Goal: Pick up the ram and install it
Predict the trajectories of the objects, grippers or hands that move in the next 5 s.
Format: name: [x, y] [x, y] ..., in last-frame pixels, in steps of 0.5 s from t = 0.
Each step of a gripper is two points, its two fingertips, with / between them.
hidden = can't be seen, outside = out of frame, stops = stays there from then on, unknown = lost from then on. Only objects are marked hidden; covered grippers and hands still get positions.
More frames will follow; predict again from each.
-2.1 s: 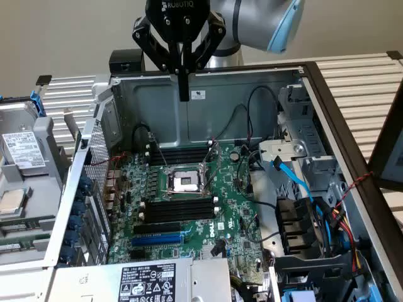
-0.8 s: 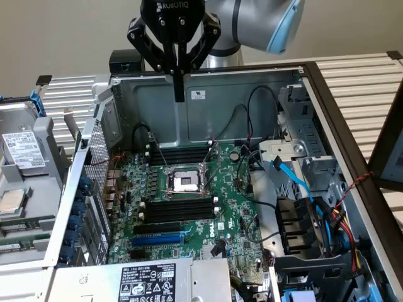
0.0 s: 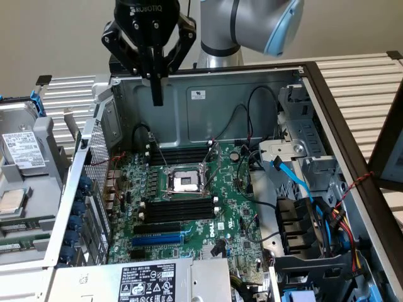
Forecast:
black Robotiq gripper: [161, 105]/[156, 106] [146, 109]/[141, 109] [130, 112]/[126, 113] [115, 116]/[110, 118] [99, 121]/[95, 122] [84, 125]/[79, 127] [69, 132]/[64, 133] [54, 139]/[50, 140] [40, 146]/[37, 148] [27, 154]/[24, 155] [17, 161]/[13, 162]

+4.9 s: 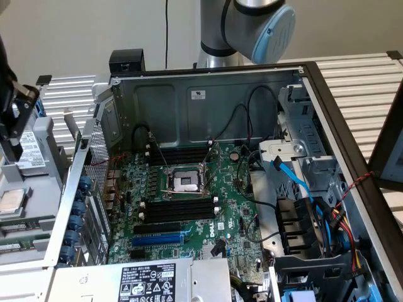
black Robotiq gripper: [17, 160]/[13, 162] [15, 161]/[11, 163] [12, 163]/[8, 164] [10, 164]/[6, 165] [8, 165]/[4, 166] [8, 166]/[4, 167] [8, 167]/[4, 168] [8, 168]/[4, 169] [12, 169]/[1, 174] [16, 169]/[0, 181] [18, 171]/[0, 183]

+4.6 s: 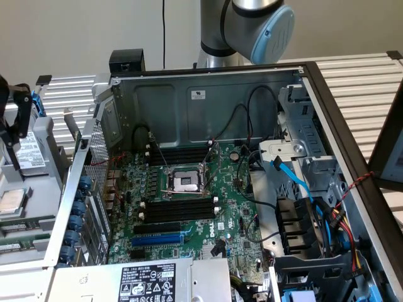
black Robotiq gripper: [17, 169]/[0, 182] [18, 171]/[0, 183] [19, 173]/[1, 185] [20, 174]/[1, 186] [21, 176]/[2, 189] [22, 178]/[4, 192] [23, 182]/[6, 197] [22, 186]/[7, 202] [20, 191]/[5, 207] [18, 196]/[4, 212] [17, 200]/[5, 216]

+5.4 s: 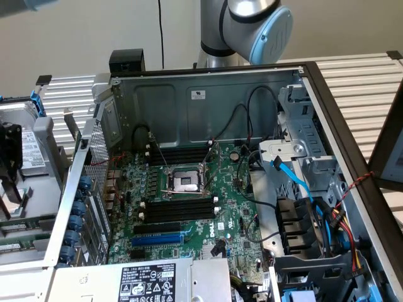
black Robotiq gripper: [19, 203]/[8, 219] [20, 207]/[12, 222] [21, 210]/[15, 226] [23, 214]/[18, 230] [24, 218]/[21, 233] [25, 222]/[23, 237] [26, 225]/[25, 240] [26, 226]/[24, 241] stops

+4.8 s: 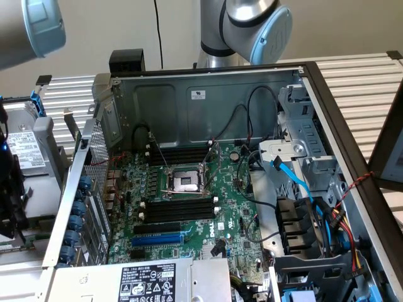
black Robotiq gripper: [26, 228]/[24, 243] [27, 229]/[25, 244] [28, 230]/[25, 244] [27, 233]/[25, 243] [27, 237]/[26, 242] [27, 238]/[26, 242] [27, 239]/[26, 243] [27, 239]/[27, 242] [28, 238]/[27, 241] [27, 238]/[27, 240] [26, 235]/[25, 237]

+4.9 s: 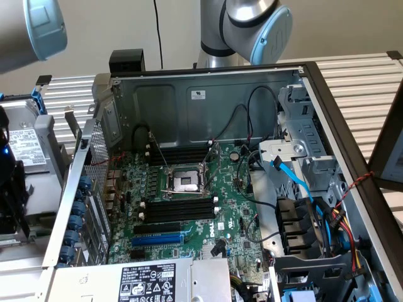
green RAM stick: [20, 239] [17, 230] [15, 219] [12, 208] [10, 196] [7, 184] [6, 170] [4, 156] [3, 143] [3, 138] [4, 135]
black Robotiq gripper: [27, 237]/[26, 239] [22, 227]/[21, 229] [20, 221]/[18, 223] outside outside outside outside outside outside outside outside

